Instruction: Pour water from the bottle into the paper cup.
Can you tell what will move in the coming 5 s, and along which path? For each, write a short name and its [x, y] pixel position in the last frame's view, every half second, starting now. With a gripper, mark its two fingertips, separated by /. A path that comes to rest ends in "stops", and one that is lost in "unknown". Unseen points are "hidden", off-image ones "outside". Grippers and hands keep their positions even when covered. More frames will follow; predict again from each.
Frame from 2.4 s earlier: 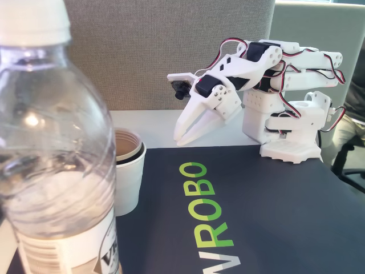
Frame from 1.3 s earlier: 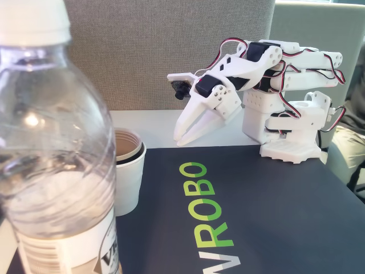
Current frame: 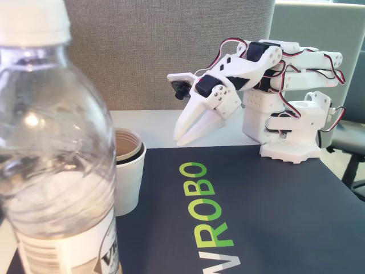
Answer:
clear plastic water bottle: [59, 171] [59, 171] [59, 171] [59, 171] [59, 171] [59, 171] [50, 161] [38, 147] [31, 132] [24, 117] [29, 102]
white paper cup: [113, 172] [113, 172] [113, 172] [112, 172] [105, 173] [97, 174] [91, 177] [85, 180] hidden hidden hidden
left gripper: outside outside outside [146, 216]/[147, 225] [112, 209]/[102, 247] [78, 202]/[57, 270] [48, 184]/[27, 245] [20, 163]/[0, 208] [16, 144]/[0, 156] [11, 124]/[0, 103] [8, 130]/[1, 73]
right gripper: [175, 139]/[177, 144] [159, 132]/[160, 137] [143, 125]/[143, 129] [129, 123]/[130, 127] [121, 138]/[130, 150] [113, 152]/[131, 172] [100, 161]/[130, 187] [86, 168]/[128, 200] [80, 151]/[124, 178] [74, 134]/[120, 157] [79, 137]/[122, 160]

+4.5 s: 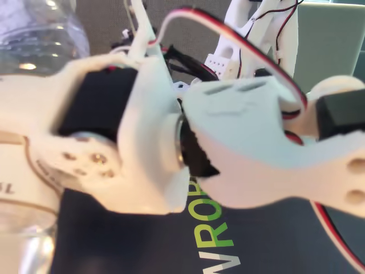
clear plastic water bottle: [24, 117] [29, 102] [35, 86] [36, 74] [34, 64] [33, 57] [34, 62] [35, 67] [37, 70] [41, 80] [48, 94]
white paper cup: hidden hidden [108, 146] [121, 150] [142, 156] [159, 162] [157, 167] [155, 172] [147, 169] [141, 167] [138, 166]
left gripper: [11, 124]/[0, 103] [8, 130]/[1, 73] [4, 136]/[2, 43] [4, 133]/[4, 24] [6, 124]/[5, 10] [7, 118]/[6, 1] [9, 122]/[8, 7] [11, 126]/[10, 13] [14, 130]/[10, 18] [12, 140]/[12, 29] [11, 155]/[14, 42]
right gripper: [74, 134]/[120, 157] [79, 137]/[122, 160] [84, 141]/[125, 162] [98, 147]/[140, 167] [120, 156]/[164, 174] [136, 164]/[182, 181] [134, 169]/[181, 188] [132, 175]/[179, 194] [124, 171]/[170, 191] [118, 169]/[163, 188] [116, 167]/[161, 186]

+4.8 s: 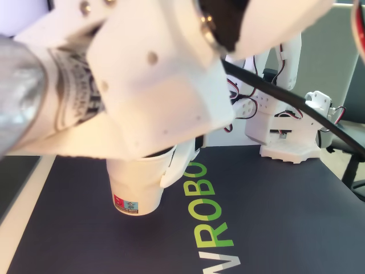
clear plastic water bottle: [47, 91] [50, 98] [52, 103] [52, 103] [52, 103] [53, 103] [53, 106] [54, 109] [55, 111] [56, 112] [58, 112]
left gripper: [7, 153]/[14, 39] [18, 157]/[15, 45] [27, 160]/[17, 50] [27, 160]/[17, 50] [27, 160]/[17, 50] [28, 161]/[17, 51] [30, 164]/[18, 55] [32, 166]/[18, 57] [33, 168]/[18, 60] [35, 169]/[19, 62] [36, 169]/[22, 62]

